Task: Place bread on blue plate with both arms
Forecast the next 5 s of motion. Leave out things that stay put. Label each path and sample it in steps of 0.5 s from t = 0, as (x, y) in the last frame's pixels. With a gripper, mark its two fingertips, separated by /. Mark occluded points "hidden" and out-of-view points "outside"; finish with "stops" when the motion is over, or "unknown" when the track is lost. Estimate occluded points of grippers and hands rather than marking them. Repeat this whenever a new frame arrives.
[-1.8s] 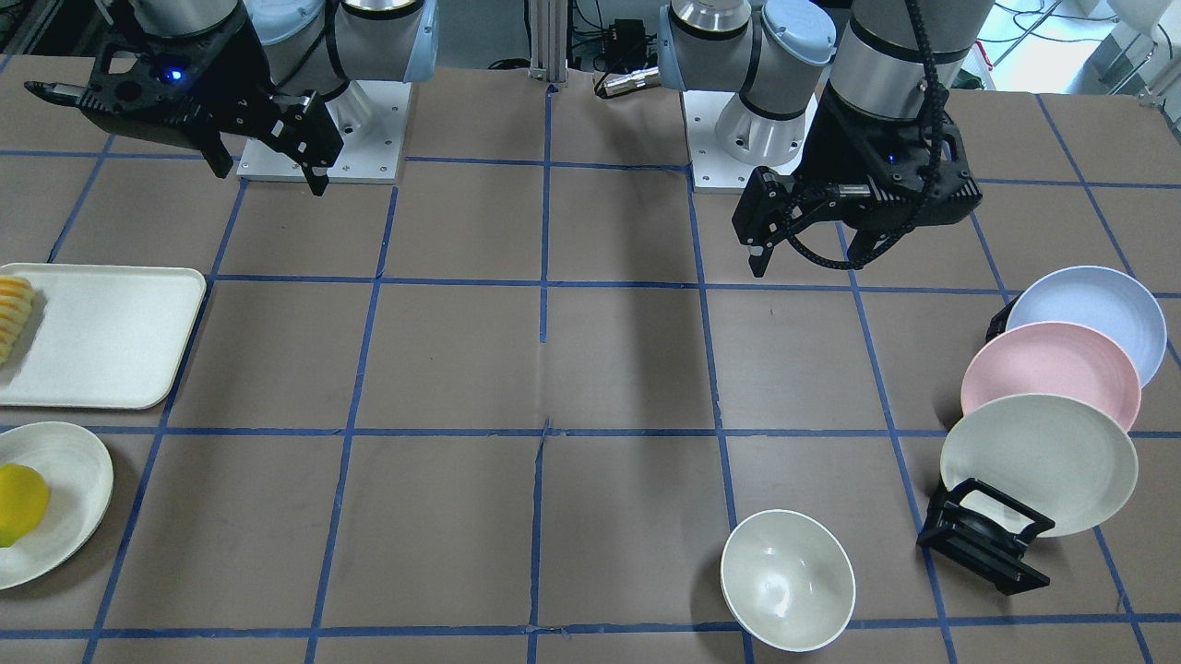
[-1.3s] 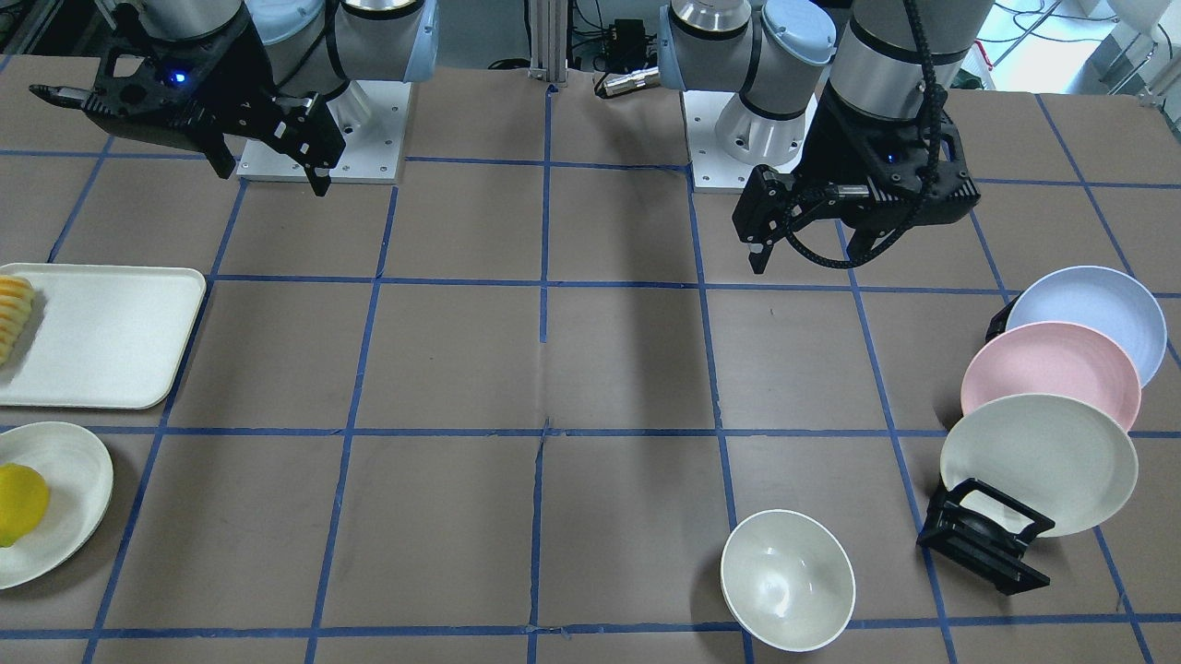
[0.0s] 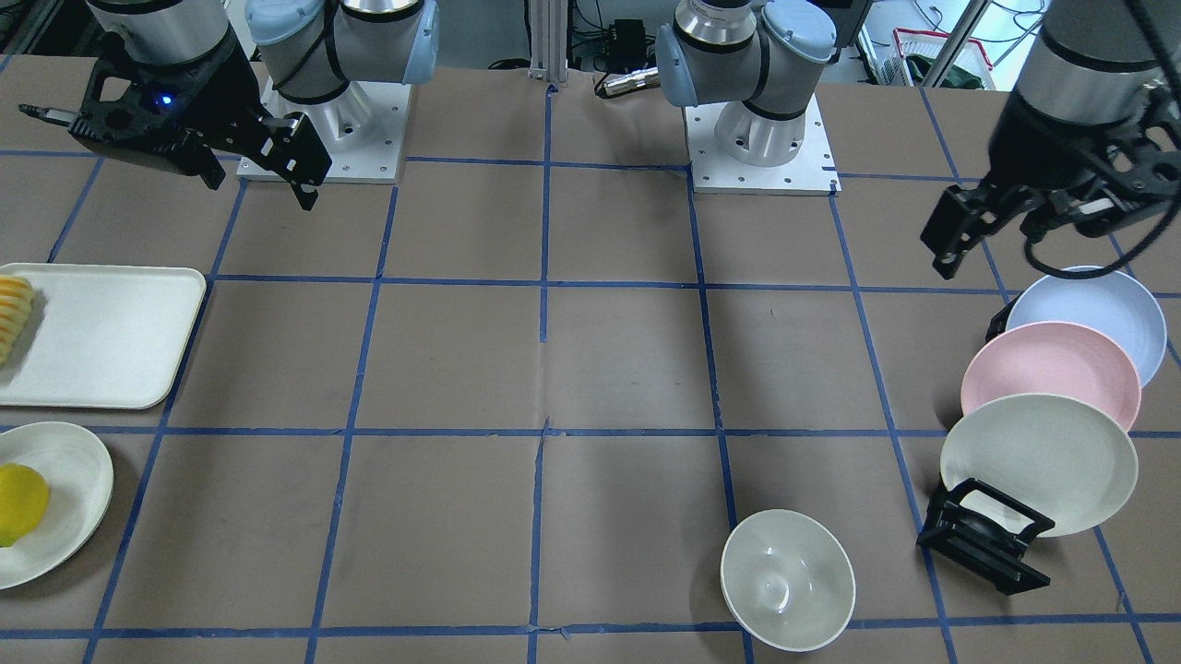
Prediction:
ridged yellow bread: (4, 325) (4, 325) (4, 325) (4, 325) (4, 324) (3, 322) (2, 319) (1, 307) (22, 296) (74, 295) (122, 299)
blue plate: (1087, 330) (1087, 330) (1087, 330) (1087, 330) (1087, 330) (1085, 330) (1084, 330) (1085, 327) (1093, 320) (1102, 305) (1095, 282)
robot's left gripper: (1025, 240)/(945, 273) (1151, 231)/(1101, 281) outside/(1165, 287) (1178, 246)/(1147, 295) (1159, 243)/(1129, 290) (1144, 252)/(1118, 295) (1121, 278)/(1112, 293) (1117, 285)/(1117, 285) (1126, 277)/(1126, 277) (1157, 249)/(1157, 249) outside
robot's right gripper: (307, 203)/(222, 184) (202, 219)/(118, 208) (94, 239)/(15, 228) (36, 281)/outside (18, 313)/outside (20, 324)/outside (12, 322)/outside outside (16, 287)/(6, 285) (98, 290)/(89, 289) (163, 296)/(154, 295)

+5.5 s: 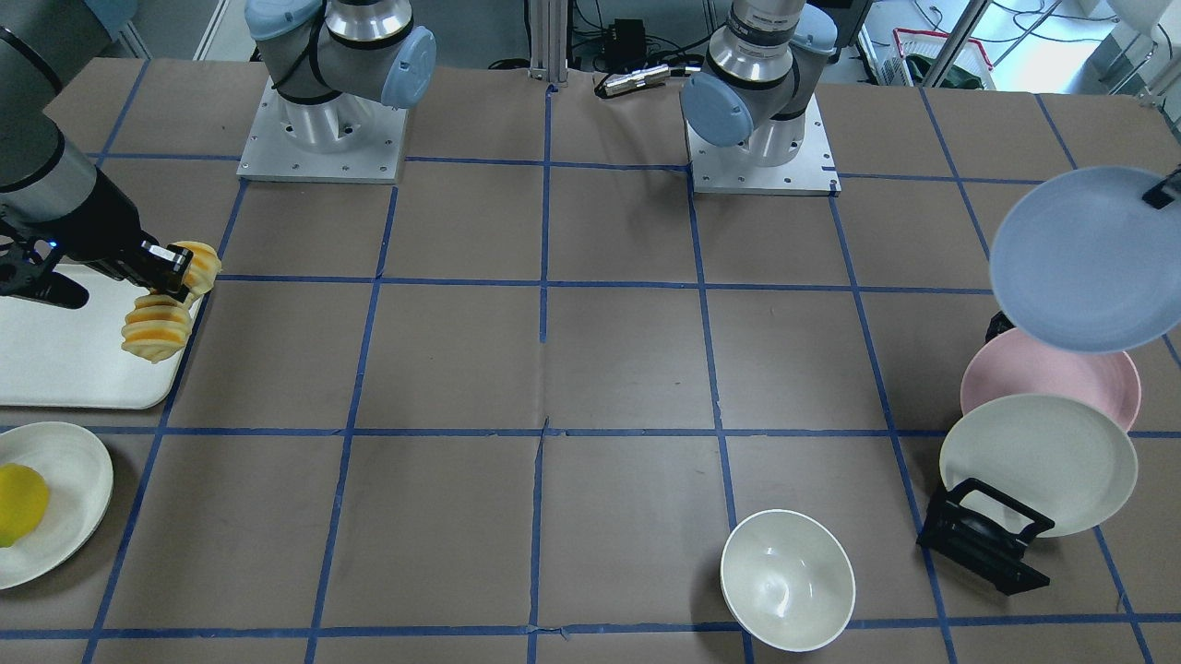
ridged yellow bread: (168, 303) (189, 299) (218, 299) (282, 322) (357, 353) (424, 381) (463, 400) (502, 420) (534, 437) (528, 435) (526, 430)
blue plate: (1089, 260) (838, 365) (659, 426) (594, 436) (562, 433) (537, 430) stops
robot's left gripper: (1152, 200)/(1152, 200) (920, 330)/(920, 330) (723, 422)/(723, 422) (621, 429)/(621, 429) (607, 428)/(602, 427) (662, 447)/(613, 438) (775, 394)/(702, 396) (817, 290)/(737, 294) (833, 275)/(753, 282) stops
robot's right gripper: (182, 296)/(174, 294) (206, 294)/(197, 292) (229, 291)/(220, 289) (287, 293)/(278, 292) (359, 339)/(351, 337) (441, 366)/(432, 365) (510, 396)/(502, 394) (538, 412)/(530, 410) (542, 410)/(533, 408) (563, 421)/(512, 411) (528, 422)/(459, 408)

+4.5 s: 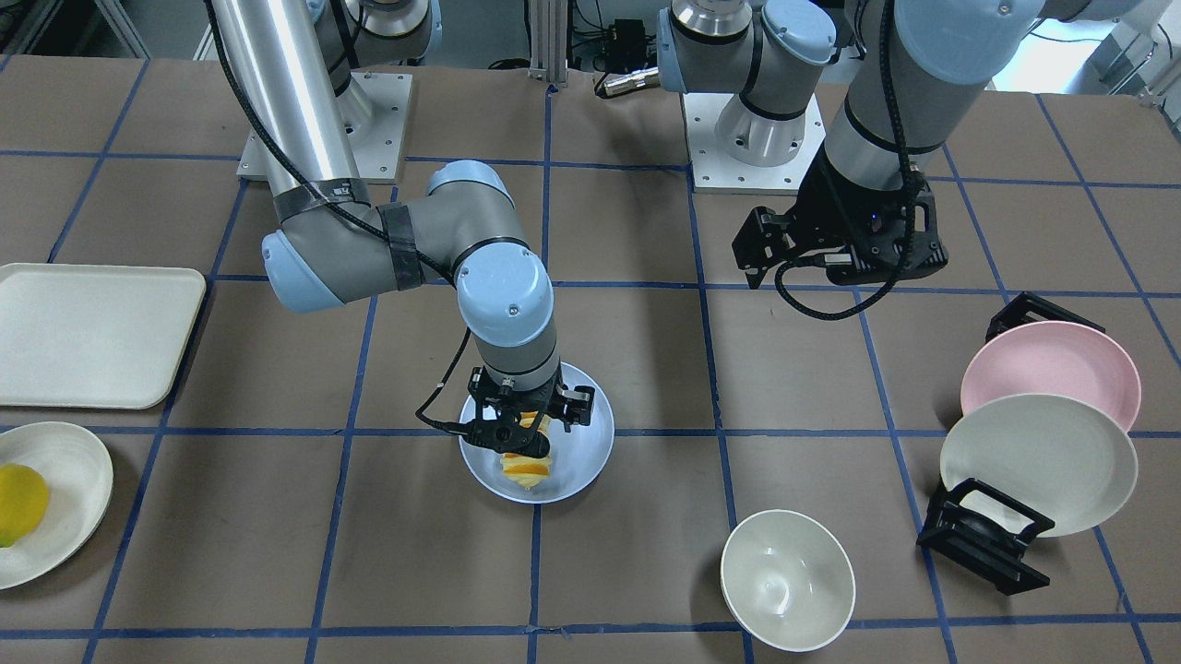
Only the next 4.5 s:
robot's left gripper: (833, 274)/(754, 282) (835, 272)/(755, 281) (837, 272)/(757, 280) (841, 273)/(760, 281) (832, 272)/(751, 279) (812, 258)/(730, 261) stops
robot's right gripper: (563, 421)/(512, 411) (530, 423)/(460, 409) (399, 342)/(321, 327) (317, 242)/(232, 224) (318, 217)/(232, 200) stops

